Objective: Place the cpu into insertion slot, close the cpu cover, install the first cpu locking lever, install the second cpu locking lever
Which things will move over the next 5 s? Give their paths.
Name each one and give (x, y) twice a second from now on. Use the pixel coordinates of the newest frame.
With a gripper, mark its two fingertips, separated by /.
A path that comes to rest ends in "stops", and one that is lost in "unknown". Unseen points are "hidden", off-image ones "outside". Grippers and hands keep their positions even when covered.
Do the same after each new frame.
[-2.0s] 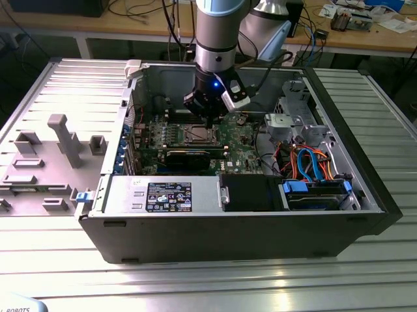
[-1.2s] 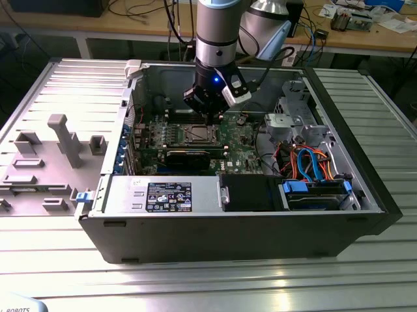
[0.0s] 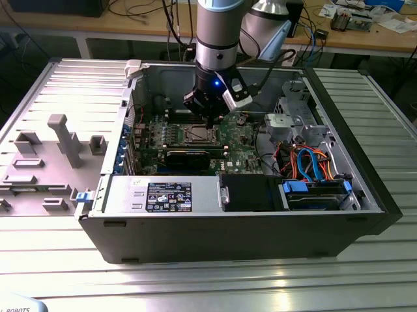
gripper: (210, 126)/(209, 126) (210, 126)/(209, 126) (210, 125)/(210, 125) (210, 130)/(210, 131) (209, 133)/(208, 133) (208, 133)/(208, 133) (208, 133)/(208, 133) (208, 133)/(208, 133) (208, 134)/(208, 134) (208, 136)/(208, 136) (201, 136)/(201, 136)

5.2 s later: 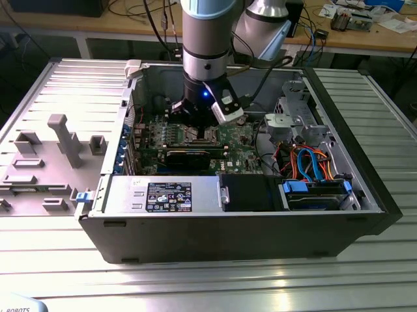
gripper: (201, 136)/(201, 136) (201, 136)/(201, 136) (201, 136)/(200, 136) (198, 136)/(198, 136) (196, 138)/(196, 138) (192, 140)/(192, 140) (189, 141)/(188, 141) (187, 142)/(187, 142) (186, 144)/(186, 144) stops

